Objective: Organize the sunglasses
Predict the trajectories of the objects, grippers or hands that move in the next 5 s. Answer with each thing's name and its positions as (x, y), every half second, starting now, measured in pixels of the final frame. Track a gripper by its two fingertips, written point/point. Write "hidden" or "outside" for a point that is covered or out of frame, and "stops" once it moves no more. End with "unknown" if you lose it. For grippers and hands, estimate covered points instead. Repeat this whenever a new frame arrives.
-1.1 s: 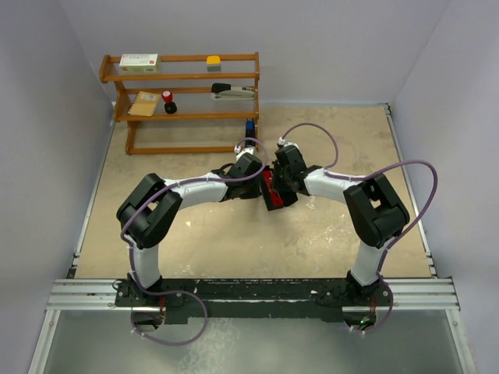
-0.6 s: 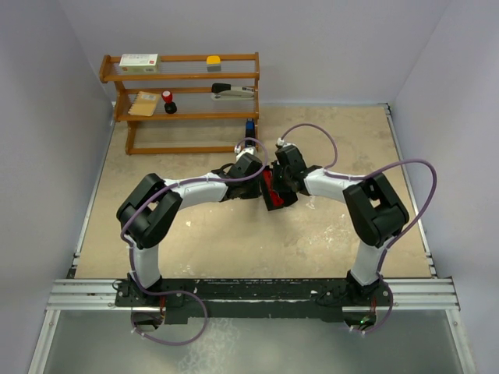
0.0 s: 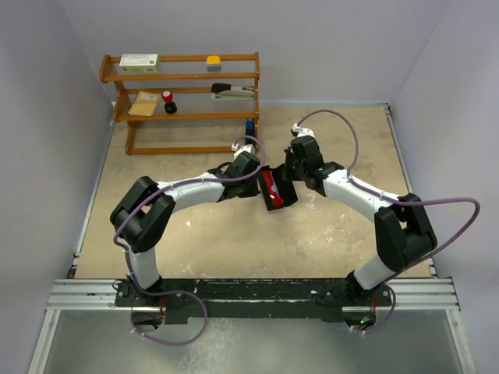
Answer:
black folding glasses case: (278, 188) (278, 188) (276, 188) (270, 188) (266, 188) stops
robot's left gripper: (257, 192)/(258, 192) (257, 192)/(257, 192) (256, 196)/(257, 196) (256, 196)/(257, 196) (257, 196)/(257, 196) (256, 196)/(257, 196) (250, 192)/(251, 192) (228, 171)/(230, 171) (212, 164)/(219, 163) (195, 167)/(224, 163) (188, 167)/(217, 162)
robot's right gripper: (284, 171)/(284, 171) (299, 178)/(299, 178) (293, 183)/(293, 183) (279, 183)/(279, 183) (265, 186)/(265, 186) (261, 188)/(261, 188) (259, 187)/(259, 187) (261, 175)/(264, 175) (263, 167)/(277, 166) (269, 172)/(295, 169) (280, 173)/(306, 170)

